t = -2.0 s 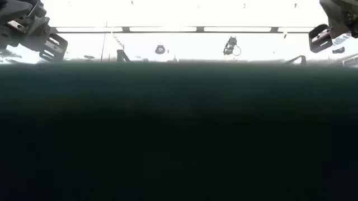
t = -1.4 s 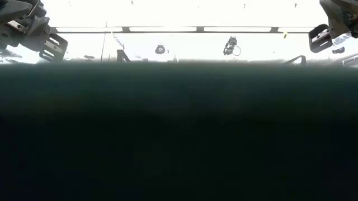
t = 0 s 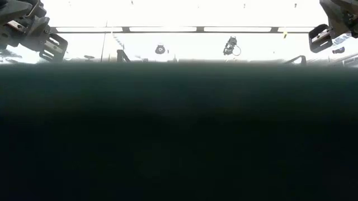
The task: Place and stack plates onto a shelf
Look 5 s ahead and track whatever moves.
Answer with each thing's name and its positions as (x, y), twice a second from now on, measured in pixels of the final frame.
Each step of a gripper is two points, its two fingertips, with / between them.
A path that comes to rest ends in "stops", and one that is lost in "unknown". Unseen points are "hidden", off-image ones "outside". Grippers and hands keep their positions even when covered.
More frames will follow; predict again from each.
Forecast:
robot's left gripper: (48, 19)/(32, 8) (48, 16)/(33, 4) (90, 34)/(85, 26) (97, 18)/(92, 10) outside (102, 2)/outside outside (103, 4)/outside (103, 7)/(99, 2) stops
robot's right gripper: outside/(322, 0) outside/(322, 0) outside outside (295, 33)/(293, 36) (294, 45)/(291, 47) outside outside outside outside outside

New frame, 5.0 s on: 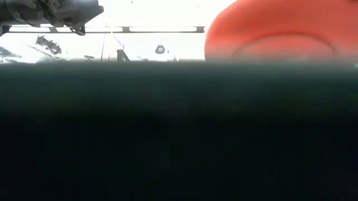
red-orange plate: (288, 39) (255, 39) hidden hidden hidden hidden hidden hidden hidden hidden hidden
robot's left gripper: (103, 8)/(99, 2) (103, 8)/(99, 2) (103, 22)/(98, 15) (101, 33)/(97, 25) (101, 33)/(97, 26) (101, 34)/(97, 26) (101, 34)/(97, 27) (101, 34)/(97, 27) (101, 34)/(96, 27) (100, 37)/(96, 30) (100, 37)/(96, 30)
robot's right gripper: outside (302, 26)/(302, 26) (287, 72)/(287, 72) (279, 96)/(279, 96) (268, 97)/(268, 97) (262, 107)/(262, 107) (265, 107)/(264, 106) (267, 107)/(263, 106) (269, 83)/(263, 84) (310, 94)/(287, 91) (351, 108)/(317, 92)

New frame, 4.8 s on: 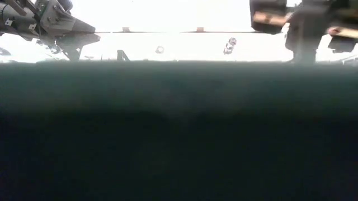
dark green plate: (179, 132) (179, 132) (179, 132) (183, 119) (190, 98) (197, 77) (211, 59) (223, 70) (244, 91) (244, 93) (243, 97)
robot's left gripper: (100, 37)/(96, 30) (101, 37)/(97, 30) (101, 38)/(97, 30) (100, 41)/(96, 34) (100, 41)/(96, 34) (100, 41)/(96, 34) (100, 41)/(96, 34) (100, 41)/(96, 34) (98, 47)/(95, 40) (97, 51)/(94, 44) (97, 51)/(94, 44)
robot's right gripper: (328, 118)/(297, 107) outside/(340, 102) outside/(337, 88) outside/(345, 141) outside (319, 136)/(317, 134) (279, 82)/(278, 81) (259, 74)/(259, 74) (264, 90)/(264, 90) (262, 94)/(262, 94) (255, 93)/(253, 92)

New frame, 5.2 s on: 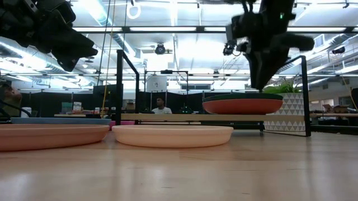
pale peach plate: (173, 136) (173, 136) (173, 136) (173, 136) (173, 136) (175, 136) (179, 129) (179, 109) (167, 94) (161, 97) (162, 104)
robot's left gripper: (97, 51)/(94, 44) (98, 49)/(94, 42) outside outside outside (96, 2)/outside (96, 3)/outside (96, 3)/outside outside outside outside
robot's right gripper: (259, 90)/(255, 88) (245, 74)/(237, 74) (243, 91)/(234, 89) (250, 89)/(241, 88) (232, 98)/(218, 94) (233, 130)/(221, 125) (235, 142)/(231, 140) (249, 95)/(245, 95) (201, 86)/(199, 85) (184, 89)/(182, 88) (178, 94)/(177, 94)

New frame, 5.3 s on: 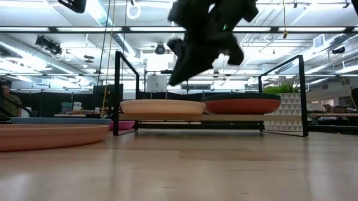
robot's left gripper: outside outside outside outside outside outside (114, 1)/outside (114, 5)/outside outside outside outside
robot's right gripper: (171, 84)/(171, 84) (165, 79)/(162, 78) (175, 100)/(171, 97) (173, 102)/(171, 99) (174, 101)/(173, 98) (208, 79)/(204, 77) (354, 96)/(335, 96) outside outside outside outside

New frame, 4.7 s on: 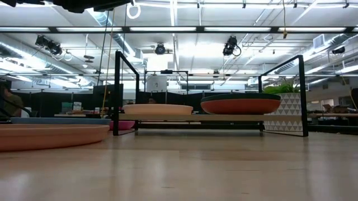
light sage green plate: hidden hidden (331, 102) (259, 93) (188, 83) (163, 90) (157, 102) (156, 104) (156, 103) (158, 106) (159, 106)
robot's right gripper: outside outside outside (273, 77)/(271, 76) (217, 87)/(216, 87) (189, 96)/(189, 95) (185, 103)/(183, 102) (184, 93)/(180, 90) (175, 99)/(172, 97) (181, 108)/(178, 106) (183, 82)/(180, 80)

